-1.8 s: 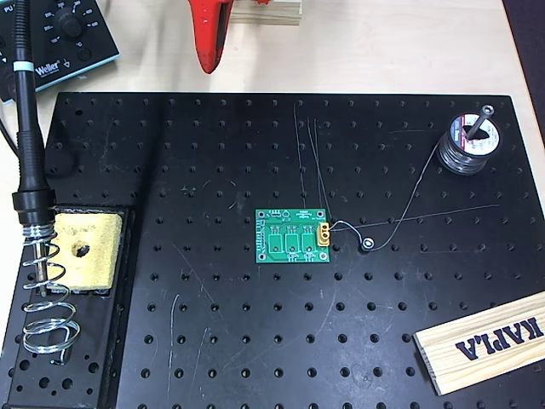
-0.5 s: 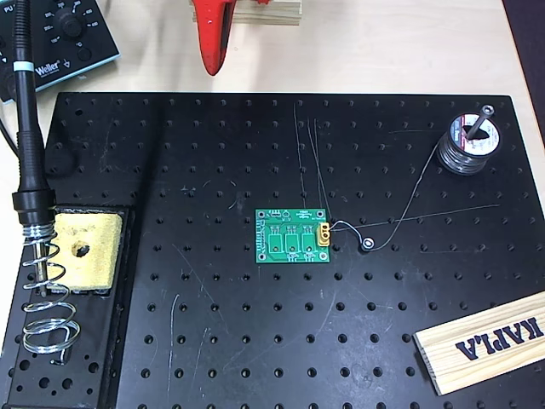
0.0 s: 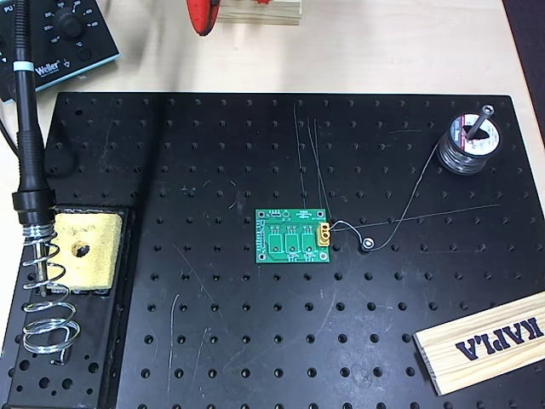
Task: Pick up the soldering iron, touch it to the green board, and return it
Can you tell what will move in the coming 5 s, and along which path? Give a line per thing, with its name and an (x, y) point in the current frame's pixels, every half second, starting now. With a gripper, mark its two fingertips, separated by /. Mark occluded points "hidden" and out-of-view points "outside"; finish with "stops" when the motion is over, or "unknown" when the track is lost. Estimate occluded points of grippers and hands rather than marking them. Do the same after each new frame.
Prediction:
black soldering iron: (31, 143) (31, 143) (31, 143) (31, 143) (31, 143) (31, 143) (32, 143) (32, 143) (33, 139) (32, 121) (31, 102)
gripper: (204, 41)/(204, 41) (192, 71)/(191, 71) (183, 71)/(183, 71) (180, 84)/(179, 85) (165, 103)/(164, 103) (121, 144)/(121, 144) (59, 168)/(28, 175) (51, 158)/(14, 170) (37, 166)/(12, 176) (19, 176)/(13, 178) (30, 146)/(24, 148)

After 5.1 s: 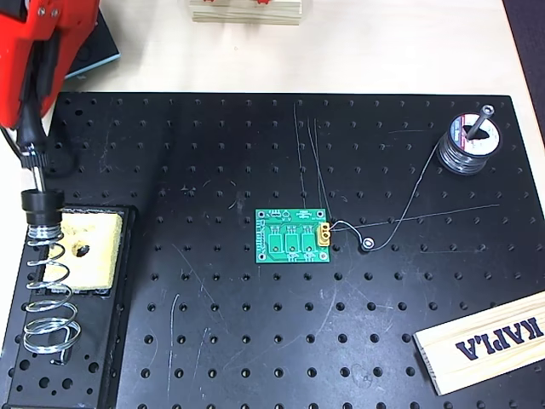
black soldering iron: (31, 99) (23, 49) (65, 27) (182, 47) (216, 74) (249, 102) (250, 118) (247, 128) stops
gripper: (29, 132)/(23, 133) (9, 71)/(3, 71) (13, 20)/(6, 19) (188, 80)/(184, 82) (262, 108)/(260, 110) (269, 135)/(267, 137) (268, 149)/(266, 152) (264, 157)/(262, 160) stops

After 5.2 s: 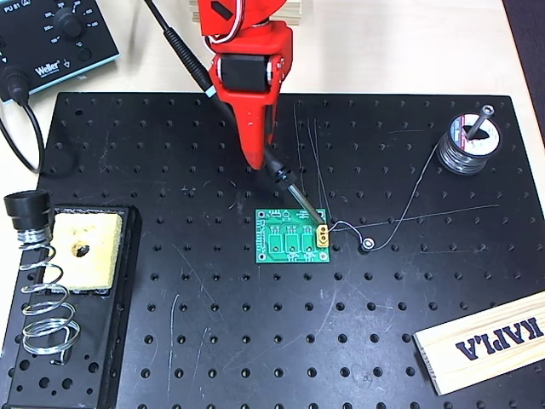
black soldering iron: (245, 132) (239, 111) (224, 116) (212, 153) (220, 154) (228, 148) (230, 147) (230, 147) (230, 147) (230, 147) (212, 134)
gripper: (263, 160)/(261, 163) (261, 146)/(259, 149) (240, 140)/(238, 143) (231, 188)/(230, 191) (237, 186)/(236, 189) (241, 174)/(240, 177) (246, 173)/(245, 176) stops

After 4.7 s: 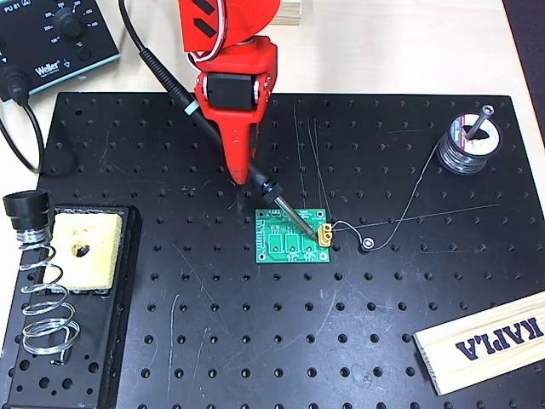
black soldering iron: (230, 147) (199, 126) (169, 106) (138, 85) (69, 45) (11, 35) (0, 63) (1, 92) (9, 110) (37, 129) (29, 126)
gripper: (246, 173)/(245, 176) (246, 173)/(245, 176) (244, 174)/(243, 177) (150, 119)/(147, 121) (81, 74)/(75, 76) (1, 47)/outside outside outside (25, 139)/(17, 142) (80, 167)/(73, 171) (70, 165)/(62, 169)

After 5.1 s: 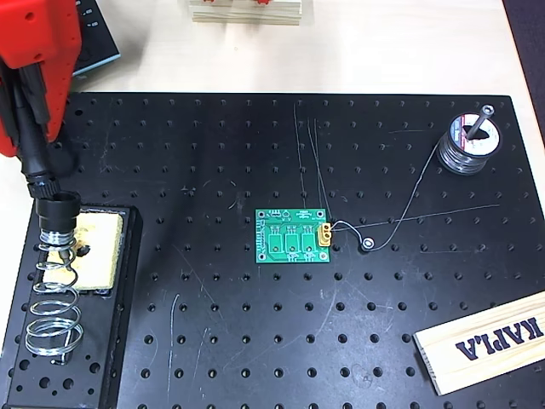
black soldering iron: (26, 125) (27, 124) (28, 126) (29, 129) (31, 134) (33, 140) (33, 144) (28, 145) stops
gripper: (64, 162)/(56, 166) (62, 153)/(49, 159) (72, 155)/(60, 160) (70, 164)/(56, 171) (81, 190)/(64, 200) (84, 196)/(58, 212) (157, 170)/(133, 190) (207, 85)/(207, 85) (217, 71)/(217, 71) (214, 72)/(214, 72) (215, 75)/(215, 75)

